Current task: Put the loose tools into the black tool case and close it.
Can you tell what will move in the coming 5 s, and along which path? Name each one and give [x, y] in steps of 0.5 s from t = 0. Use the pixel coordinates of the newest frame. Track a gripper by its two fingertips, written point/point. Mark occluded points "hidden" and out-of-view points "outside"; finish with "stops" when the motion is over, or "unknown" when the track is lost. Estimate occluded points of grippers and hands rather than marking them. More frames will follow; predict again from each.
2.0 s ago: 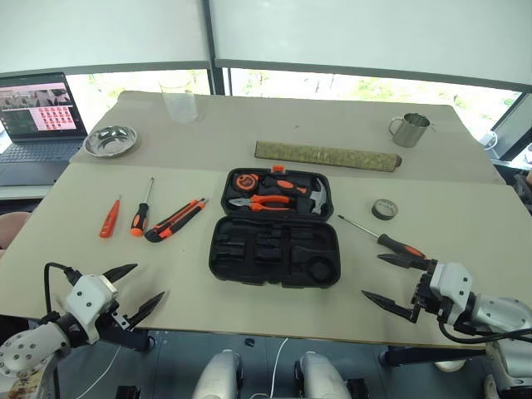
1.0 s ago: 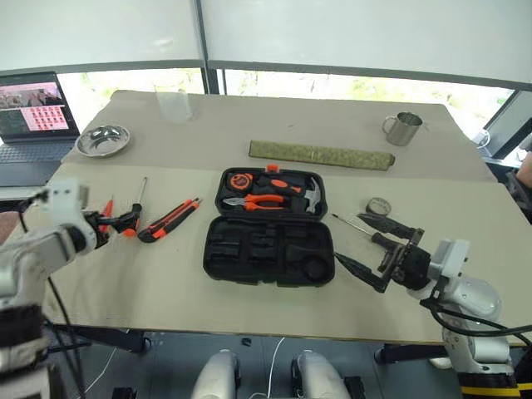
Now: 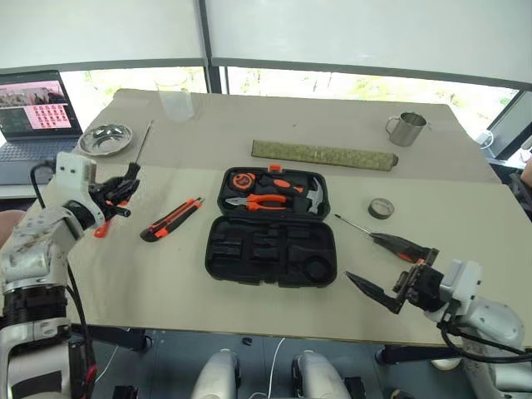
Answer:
short black and orange screwdriver: [133, 168] [243, 204] [262, 224] stops
left gripper: [135, 177]/[140, 180] [231, 203]/[233, 211] [254, 219]/[254, 228] [257, 222]/[257, 229] [254, 195]/[253, 211] [259, 214]/[258, 221] [262, 219]/[261, 224] [269, 213]/[268, 218] [273, 227]/[272, 232] [220, 226]/[228, 260] [205, 235]/[212, 275]
right gripper: [370, 234]/[345, 271] [396, 231]/[370, 268] [377, 239]/[356, 273] [376, 244]/[352, 281] [371, 244]/[348, 281] [369, 248]/[347, 283] [367, 247]/[344, 281] [366, 247]/[343, 280] [365, 248]/[342, 281] [434, 276]/[405, 302] [431, 246]/[407, 271]

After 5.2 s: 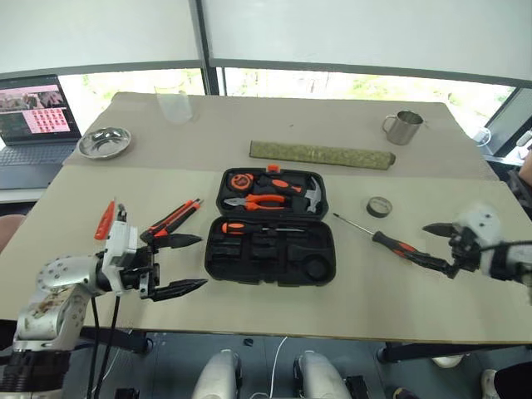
short black and orange screwdriver: [263, 229] [258, 229] [248, 229] [263, 227] stops
long black and orange screwdriver: [384, 241] [362, 229] [320, 214] [279, 235] [284, 236] stops
orange voltage tester pen: [106, 219] [96, 224] [86, 229] [100, 219] [100, 219] [100, 219] [100, 219] [100, 219] [100, 219] [98, 220] [112, 203]
orange and black utility knife: [172, 220] [168, 222] [157, 225] [169, 219] stops
roll of black tape: [382, 209] [373, 203] [363, 200] hidden hidden hidden hidden hidden hidden hidden hidden
black tool case: [273, 228] [269, 227] [258, 226] [272, 226] stops
left gripper: [203, 239]/[208, 280] [202, 235]/[211, 275] [197, 234]/[208, 273] [189, 245]/[201, 283] [185, 247]/[199, 284] [183, 246]/[199, 282] [163, 251]/[183, 282] [117, 266]/[145, 286] [110, 237]/[126, 248] [111, 214]/[118, 217] [119, 196]/[125, 199]
right gripper: [422, 228]/[402, 254] [386, 227]/[377, 241] [346, 210]/[342, 229] [301, 229]/[303, 243] [307, 224]/[308, 238] [295, 225]/[297, 233] [288, 223]/[288, 233] [308, 215]/[304, 235] [312, 197]/[301, 232] [314, 183]/[298, 229] [331, 189]/[313, 234]

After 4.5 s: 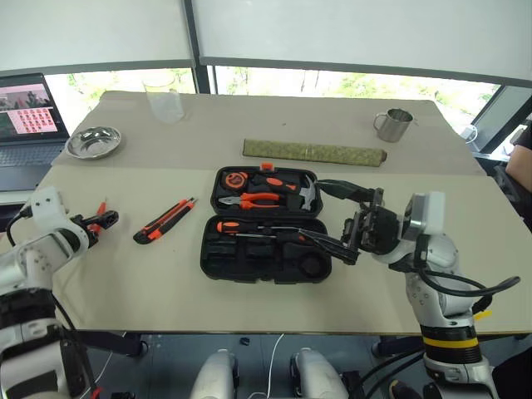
orange voltage tester pen: [98, 220] [112, 203] [164, 202] [208, 222] [253, 242] [252, 243] [251, 244] [251, 244] [248, 245] stops
left gripper: [111, 214]/[118, 217] [119, 196]/[125, 199] [165, 194]/[168, 202] [207, 216]/[209, 224] [249, 239]/[249, 247] [253, 233]/[253, 243] [256, 228]/[256, 238] [257, 235]/[256, 240] [254, 239]/[253, 244] [235, 241]/[238, 249] [144, 245]/[167, 266]
right gripper: [314, 183]/[298, 229] [331, 189]/[313, 234] [352, 205]/[335, 250] [352, 221]/[338, 264] [352, 238]/[340, 278] [349, 238]/[338, 279] [345, 239]/[334, 280] [341, 237]/[330, 276] [340, 233]/[330, 272] [342, 229]/[330, 267] [352, 223]/[336, 260]

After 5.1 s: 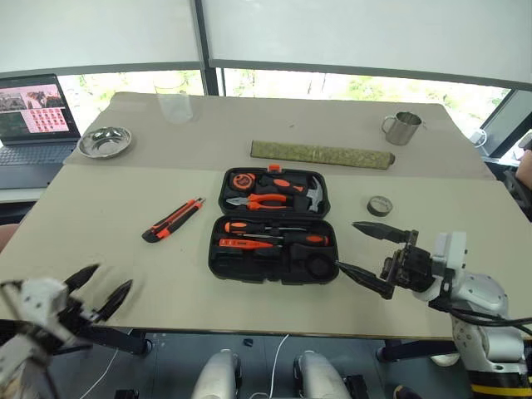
orange and black utility knife: [169, 219] [169, 219] [194, 225] [219, 232] [252, 259] [258, 264] stops
left gripper: [100, 264]/[132, 280] [109, 211]/[140, 225] [158, 218]/[174, 233] [206, 225]/[209, 241] [243, 253]/[242, 268] [258, 245]/[253, 271] [265, 244]/[259, 275] [267, 254]/[263, 278] [270, 262]/[269, 278] [233, 232]/[239, 258] [213, 217]/[224, 252]
right gripper: [352, 224]/[335, 262] [338, 218]/[321, 259] [353, 225]/[336, 267] [369, 231]/[352, 274] [365, 250]/[353, 293] [362, 255]/[350, 297] [360, 252]/[346, 294] [358, 250]/[343, 290] [356, 248]/[340, 288] [399, 239]/[375, 267] [422, 198]/[394, 220]

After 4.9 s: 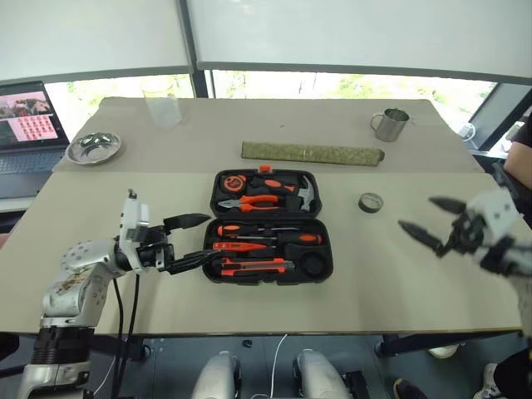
short black and orange screwdriver: [263, 227] [263, 227] [263, 227] [263, 227] [263, 227] [263, 227] [263, 227] [267, 237] [271, 250] stops
long black and orange screwdriver: [284, 238] [284, 238] [284, 238] [284, 238] [284, 238] [284, 238] [284, 238] [291, 249] [298, 263] stops
orange voltage tester pen: [248, 244] [248, 244] [248, 244] [248, 244] [248, 244] [248, 244] [248, 244] [251, 255] [256, 269] stops
orange and black utility knife: [258, 267] [258, 267] [258, 267] [258, 267] [258, 267] [258, 267] [258, 267] [262, 278] [268, 293] stops
roll of black tape: [372, 203] [365, 199] [358, 195] [342, 214] [330, 243] [321, 265] [320, 265] [325, 280] [334, 296] [338, 298] [338, 294]
black tool case: [272, 226] [272, 226] [272, 226] [272, 226] [272, 226] [272, 226] [272, 226] [278, 237] [284, 250] stops
left gripper: [212, 217]/[223, 252] [216, 216]/[228, 252] [221, 216]/[232, 253] [221, 232]/[227, 274] [219, 238]/[225, 281] [209, 231]/[216, 265] [204, 210]/[209, 219] [222, 220]/[223, 224] [219, 232]/[224, 239] [217, 232]/[223, 239] [224, 223]/[227, 229]
right gripper: [428, 199]/[398, 221] [399, 197]/[380, 215] [370, 196]/[361, 208] [344, 217]/[341, 227] [328, 244]/[328, 260] [321, 252]/[322, 270] [331, 224]/[331, 232] [333, 233]/[333, 238] [346, 241]/[344, 250] [350, 237]/[347, 246] [344, 227]/[343, 234]

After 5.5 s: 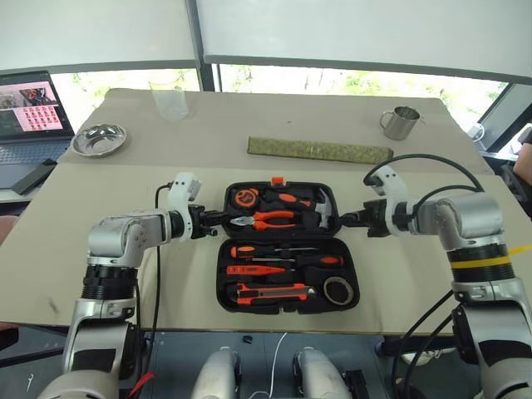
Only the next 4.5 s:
short black and orange screwdriver: [272, 250] [269, 248] [266, 242] [263, 236] hidden hidden hidden hidden hidden hidden
long black and orange screwdriver: [299, 261] [296, 258] [292, 252] [288, 247] hidden hidden hidden hidden hidden hidden
orange voltage tester pen: [258, 270] [257, 267] [252, 261] [247, 258] hidden hidden hidden hidden hidden hidden
orange and black utility knife: [273, 293] [271, 290] [265, 283] [258, 280] hidden hidden hidden hidden hidden hidden
roll of black tape: [338, 291] [335, 286] [329, 281] [325, 280] hidden hidden hidden hidden hidden hidden
black tool case: [285, 249] [283, 246] [279, 235] [276, 238] [268, 269] [273, 271] [268, 255] [263, 239] [260, 235] [258, 235]
left gripper: [230, 214]/[230, 219] [229, 214]/[229, 219] [223, 205]/[224, 210] [212, 211]/[213, 217] [188, 246]/[194, 258] [199, 239]/[202, 245] [207, 235]/[207, 238] [211, 225]/[211, 228] [243, 219]/[243, 222] [255, 218]/[255, 222]
right gripper: [338, 218]/[339, 222] [334, 215]/[335, 219] [333, 210]/[334, 215] [343, 219]/[343, 225] [359, 246]/[353, 267] [336, 295]/[334, 304] [314, 277]/[314, 280] [317, 241]/[317, 244] [313, 248]/[313, 251] [299, 247]/[299, 250]

